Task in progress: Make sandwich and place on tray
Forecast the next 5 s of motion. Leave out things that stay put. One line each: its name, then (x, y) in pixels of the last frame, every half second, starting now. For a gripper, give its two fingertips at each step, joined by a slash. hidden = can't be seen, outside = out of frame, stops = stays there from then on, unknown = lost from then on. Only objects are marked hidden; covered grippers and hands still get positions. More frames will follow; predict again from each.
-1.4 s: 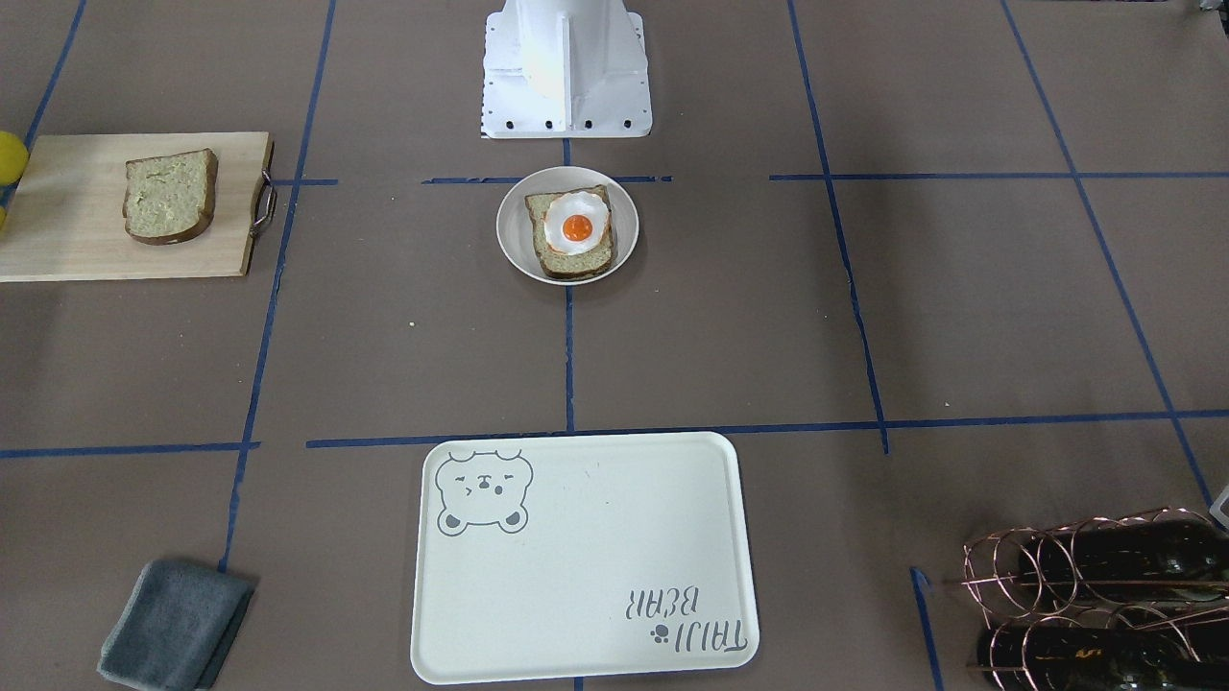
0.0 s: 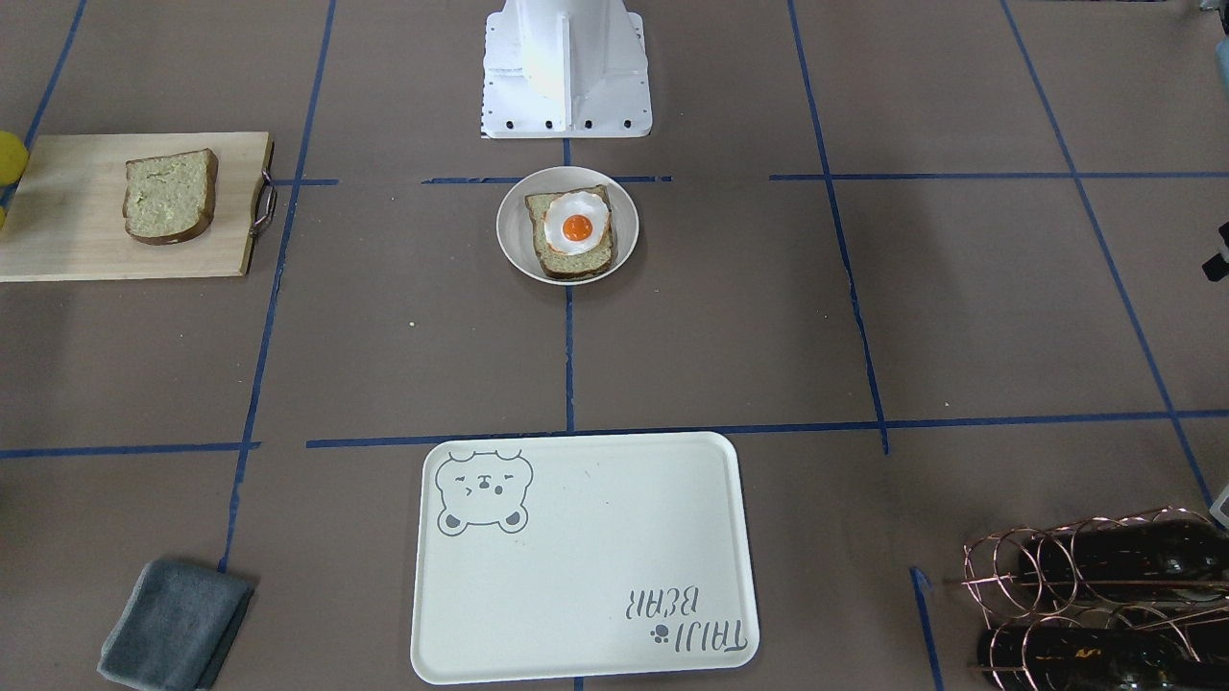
plain bread slice: (169, 196) (169, 196) (169, 196) (169, 196) (169, 196) (169, 196) (167, 195) (165, 195) (163, 194) (177, 194) (219, 200)
robot's left gripper: outside/(1207, 275) (1158, 302)/(1095, 292) (1081, 307)/(1022, 297) (965, 297)/(905, 290) (902, 292)/(844, 288) stops
robot's right gripper: outside outside (21, 278)/outside (126, 229)/(66, 230) (139, 205)/(82, 206) (146, 207)/(98, 208) (152, 203)/(111, 205) (151, 202)/(118, 203) (142, 201)/(130, 202) (145, 197)/(138, 198) (136, 192)/(133, 192)

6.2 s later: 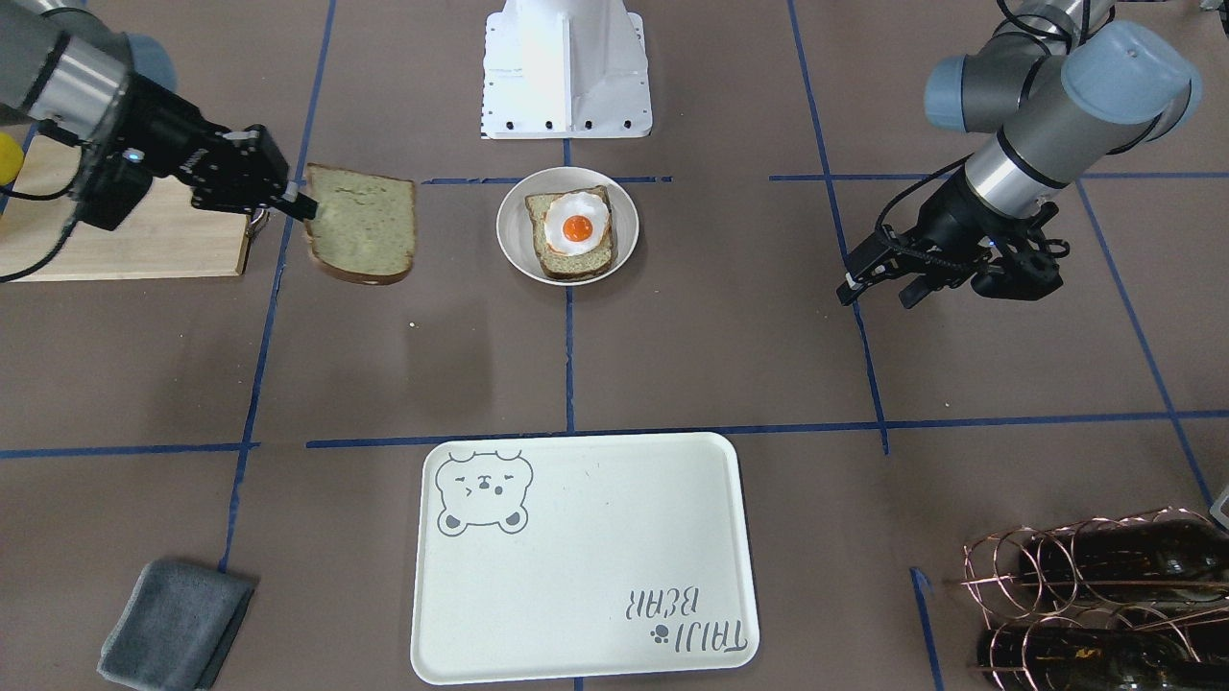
plain bread slice: (359, 223) (493, 215) (570, 206) (570, 215) (570, 224) (570, 232) (570, 232) (570, 232) (570, 232) (568, 233) (558, 236)
robot's left gripper: (900, 304)/(843, 300) (900, 308)/(843, 304) (899, 307)/(842, 303) (898, 308)/(841, 304) (880, 312)/(823, 308) (783, 277)/(729, 277) (694, 235)/(640, 241) (658, 227)/(621, 232) (641, 223)/(617, 226) (636, 224)/(617, 227) (622, 219)/(619, 219)
robot's right gripper: (325, 213)/(323, 215) (501, 197)/(499, 198) (536, 194)/(533, 195) (541, 215)/(539, 217) (546, 219)/(521, 230) (518, 228)/(460, 243) (444, 232)/(375, 240) (405, 235)/(331, 241) (396, 237)/(322, 242) stops

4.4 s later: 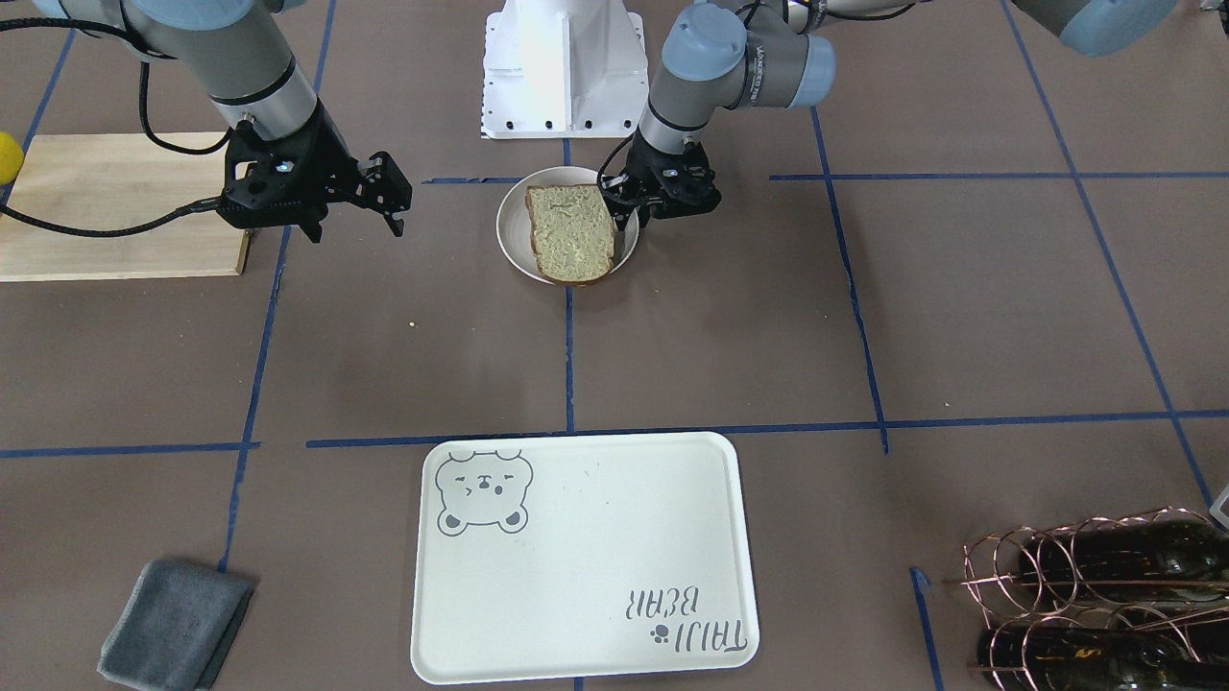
plain bread slice: (570, 232) (559, 235) (549, 240) (553, 264) (582, 378) (604, 474) (608, 523) (605, 538) (601, 550) (597, 560) (597, 560)
round white plate: (566, 225) (557, 227) (547, 230) (545, 254) (568, 364) (585, 457) (587, 509) (587, 519) (586, 526) stops
bread slice with fried egg: (570, 230) (559, 233) (549, 238) (547, 258) (567, 364) (582, 455) (584, 503) (584, 513) (585, 520) stops
robot's left gripper: (637, 224)/(617, 227) (624, 221)/(622, 222) (610, 214)/(607, 214) (614, 236)/(611, 236) (635, 329)/(632, 330) (643, 417)/(641, 419) (639, 462)/(637, 464) (636, 472)/(633, 475) (656, 445)/(616, 473) (741, 381)/(689, 399) (916, 335)/(852, 338)
robot's right gripper: (397, 231)/(323, 237) (391, 230)/(317, 236) (361, 236)/(285, 242) (302, 231)/(223, 239) (238, 222)/(157, 231) (141, 217)/(56, 233) (84, 223)/outside (64, 229)/outside (54, 233)/outside (31, 238)/outside outside

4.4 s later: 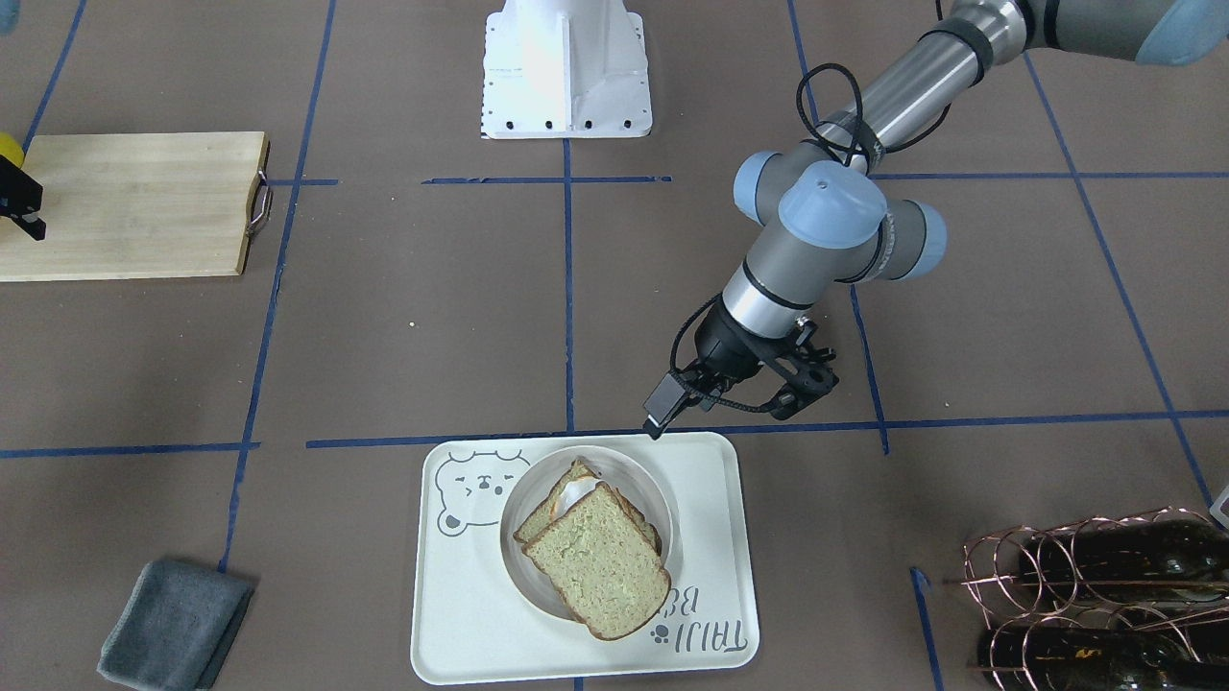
robot's left gripper: (722, 393)/(672, 415) (879, 337)/(816, 341) (1119, 331)/(1040, 325) outside outside stops
robot's right gripper: (36, 235)/outside outside outside outside outside outside outside outside stops

